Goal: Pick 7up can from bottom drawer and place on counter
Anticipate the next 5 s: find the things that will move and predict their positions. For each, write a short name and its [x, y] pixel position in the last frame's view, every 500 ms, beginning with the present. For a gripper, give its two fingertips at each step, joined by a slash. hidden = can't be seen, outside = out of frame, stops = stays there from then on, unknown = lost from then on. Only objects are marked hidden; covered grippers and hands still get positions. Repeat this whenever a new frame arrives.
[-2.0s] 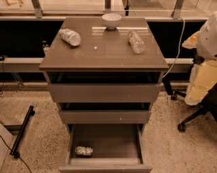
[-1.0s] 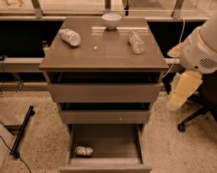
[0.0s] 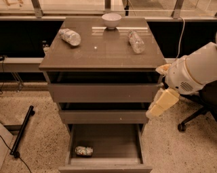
robot gripper: [149, 116]/[156, 70] [147, 117]/[157, 72] [136, 124]/[149, 82] [126, 127]/[138, 89] [116, 131]/[127, 97] [109, 134]/[120, 101] [105, 136]/[116, 105] [103, 138]/[113, 109] [101, 140]/[111, 112] [99, 143]/[110, 115] [97, 145]/[107, 119]

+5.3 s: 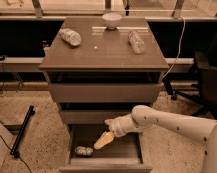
robot gripper: [96, 147]/[105, 121] [95, 148]/[105, 124] [94, 149]/[104, 127] [93, 150]/[103, 129] [93, 150]/[103, 129] [90, 151]/[100, 129] [88, 151]/[98, 130] [86, 152]/[97, 130] [85, 152]/[96, 131] [83, 153]/[96, 133] [81, 155]/[94, 137]

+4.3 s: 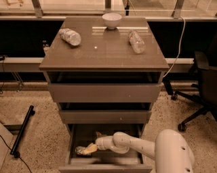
silver-green 7up can: [84, 151] [84, 151] [84, 151] [82, 152] [80, 153] [80, 152] [81, 151] [83, 150] [89, 150] [94, 149] [101, 147]
robot gripper: [84, 153]/[96, 132] [81, 154]/[95, 135] [79, 156]/[93, 139] [78, 156]/[88, 143] [77, 157]/[84, 147] [78, 155]/[84, 146] [80, 153]/[85, 145] [82, 152]/[87, 144] [88, 153]/[93, 144] [93, 153]/[98, 143] [100, 152]/[104, 141]

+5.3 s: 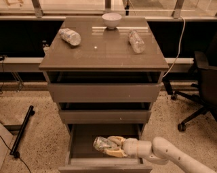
silver-green 7up can: [105, 146] [109, 139] [113, 131] [114, 116] [117, 106] [117, 100] [116, 97] [117, 82] [114, 71] [111, 61] [107, 57]
robot gripper: [105, 151]/[108, 139] [109, 145]/[112, 131] [112, 137]/[115, 122] [113, 122]/[115, 107] [116, 113]/[118, 96] [116, 107]/[118, 90] [116, 104]/[117, 88] [117, 90]/[117, 72] [115, 78]/[115, 60] [112, 69]/[111, 51] [108, 64]/[107, 47]

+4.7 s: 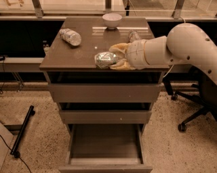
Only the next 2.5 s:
silver-green 7up can: [110, 60] [106, 55] [102, 51] [100, 48] [99, 49] [98, 50]
robot gripper: [111, 67]/[110, 50] [106, 62]/[106, 45] [103, 57]/[103, 41] [100, 54]/[101, 39] [98, 53]/[99, 39] [98, 54]/[98, 40]

